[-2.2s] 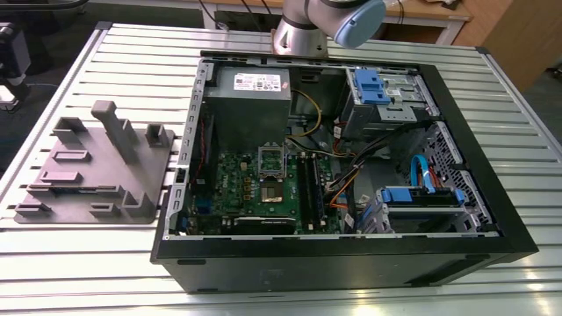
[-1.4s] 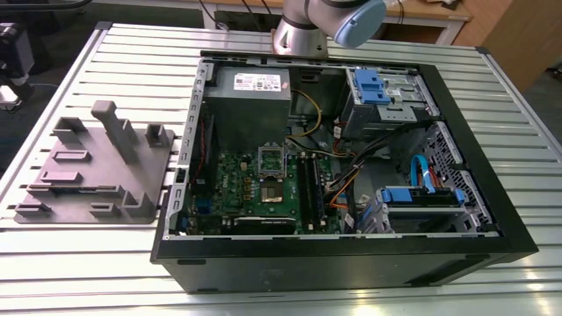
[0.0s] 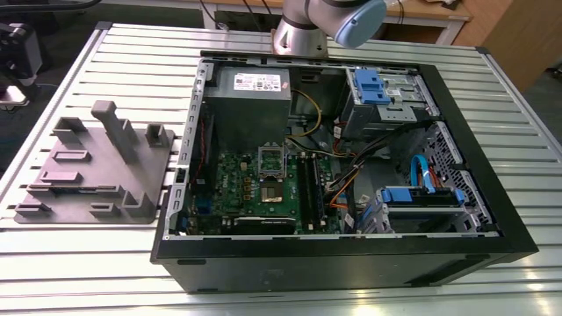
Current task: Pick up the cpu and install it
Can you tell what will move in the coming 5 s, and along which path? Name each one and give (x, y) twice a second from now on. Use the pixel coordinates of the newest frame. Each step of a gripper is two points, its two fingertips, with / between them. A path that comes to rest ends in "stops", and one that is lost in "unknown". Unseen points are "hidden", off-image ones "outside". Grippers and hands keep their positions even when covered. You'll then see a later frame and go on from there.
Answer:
square silver CPU chip: (12, 95) (15, 96) (16, 96) (18, 97) (18, 97) (20, 97) (22, 97) (29, 97) (37, 97) (46, 97) (54, 97)
gripper: (34, 109)/(5, 109) (37, 109)/(7, 109) (38, 109)/(9, 109) (39, 109)/(10, 109) (40, 109)/(11, 109) (41, 109)/(12, 109) (44, 109)/(15, 109) (50, 109)/(21, 109) (58, 109)/(29, 109) (66, 109)/(37, 109) (75, 109)/(46, 109)

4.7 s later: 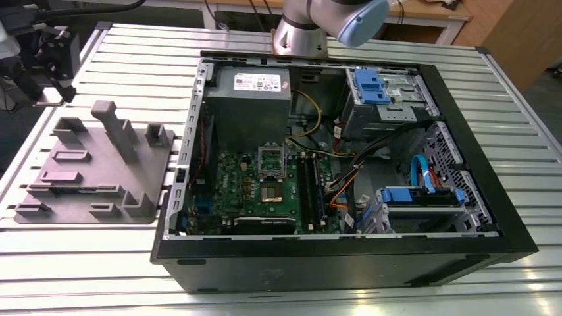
square silver CPU chip: (49, 97) (58, 97) (68, 97) (78, 97) (90, 98) (103, 98) (104, 98) (106, 98) (107, 98) stops
gripper: (69, 109)/(41, 109) (78, 109)/(49, 109) (89, 109)/(60, 109) (100, 109)/(72, 109) (112, 110)/(84, 109) (123, 110)/(95, 109) (128, 110)/(100, 109) stops

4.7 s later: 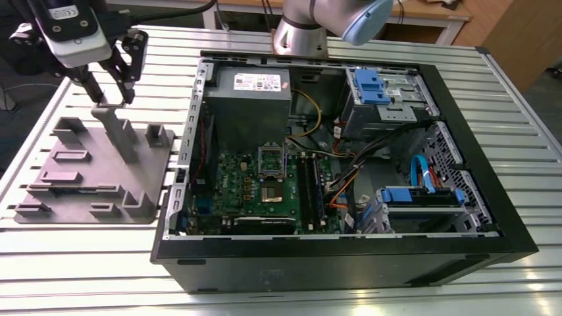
square silver CPU chip: (109, 98) (111, 98) (114, 98) (116, 98) (117, 98) (119, 98) (120, 98) (122, 98) (123, 98) stops
gripper: (129, 109)/(101, 109) (131, 109)/(103, 109) (134, 109)/(106, 109) (135, 109)/(107, 109) (137, 109)/(109, 109) (138, 109)/(110, 109) (140, 109)/(112, 109) (141, 109)/(113, 109) stops

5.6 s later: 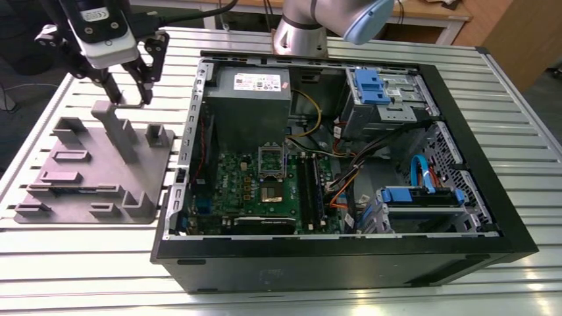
square silver CPU chip: (129, 98) (129, 97) (129, 96) (129, 96) (129, 95) (131, 95) (133, 95) (135, 95) (139, 95) (142, 95) (145, 96)
gripper: (147, 109)/(120, 109) (149, 109)/(121, 109) (149, 108)/(121, 108) (148, 106)/(120, 106) (148, 106)/(120, 105) (148, 105)/(120, 105) (150, 105)/(122, 105) (153, 105)/(125, 105) (157, 106)/(129, 105) (160, 106)/(132, 105) (163, 106)/(135, 105)

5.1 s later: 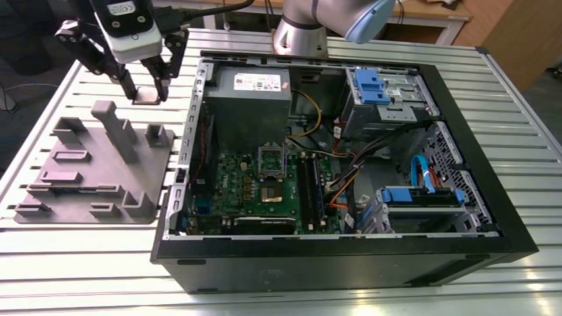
square silver CPU chip: (146, 96) (152, 96) (158, 96) (165, 96) (169, 96) (173, 96) (176, 96) (179, 97) (183, 97) (186, 97) (190, 97)
gripper: (164, 106)/(136, 105) (169, 106)/(141, 105) (175, 106)/(148, 106) (182, 106)/(155, 106) (187, 106)/(159, 106) (190, 106)/(163, 106) (193, 106)/(166, 106) (196, 106)/(169, 106) (200, 107)/(172, 106) (203, 107)/(176, 106) (206, 107)/(179, 106)

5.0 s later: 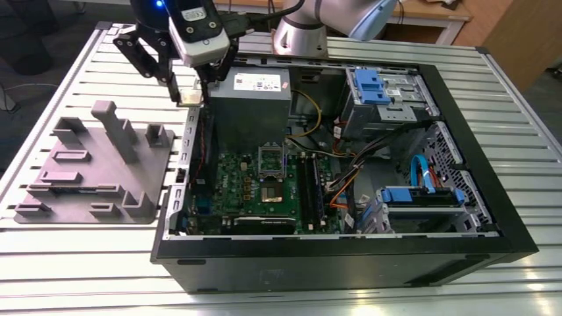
square silver CPU chip: (190, 97) (194, 97) (198, 97) (204, 98) (211, 98) (217, 99) (224, 99) (230, 99) (234, 99) (237, 100) (240, 100)
gripper: (206, 107)/(179, 106) (209, 107)/(182, 107) (213, 107)/(186, 107) (219, 107)/(193, 107) (227, 107)/(200, 107) (234, 107)/(207, 107) (239, 108)/(213, 107) (244, 108)/(218, 107) (248, 108)/(222, 108) (251, 108)/(225, 108) (255, 108)/(228, 108)

